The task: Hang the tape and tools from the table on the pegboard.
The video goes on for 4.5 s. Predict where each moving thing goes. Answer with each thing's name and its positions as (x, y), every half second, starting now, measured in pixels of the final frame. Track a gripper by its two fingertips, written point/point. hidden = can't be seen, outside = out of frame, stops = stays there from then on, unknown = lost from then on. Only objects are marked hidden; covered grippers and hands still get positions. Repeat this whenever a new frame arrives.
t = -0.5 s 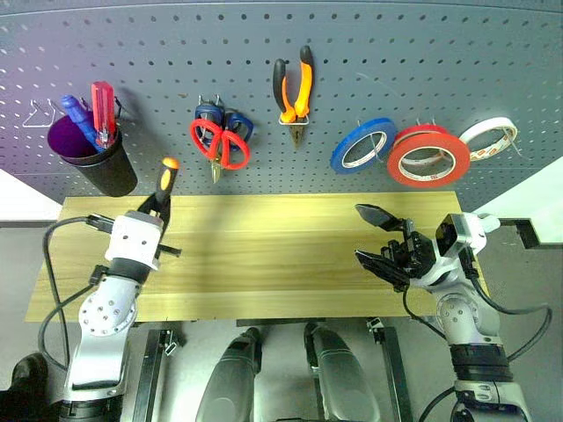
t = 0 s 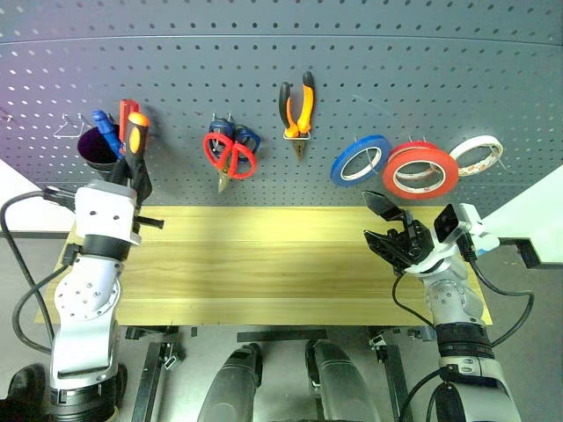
orange and black screwdriver: (135, 151) (124, 117) (114, 82) (117, 76) (126, 106) (119, 128) (119, 141) (117, 142) (116, 145) (117, 148)
left gripper: (123, 158)/(142, 161) (113, 123)/(132, 127) (104, 89)/(123, 93) (107, 81)/(125, 85) (116, 111)/(133, 115) (99, 126)/(132, 134) (93, 113)/(152, 128) (150, 125)/(201, 146) (206, 197)/(241, 217) (191, 236)/(224, 247)
right gripper: (362, 192)/(364, 231) (363, 193)/(366, 231) (364, 195)/(368, 231) (366, 198)/(370, 232) (368, 200)/(371, 234) (368, 200)/(371, 233) (367, 199)/(369, 232) (366, 204)/(362, 237) (367, 223)/(349, 248) (373, 248)/(347, 257)

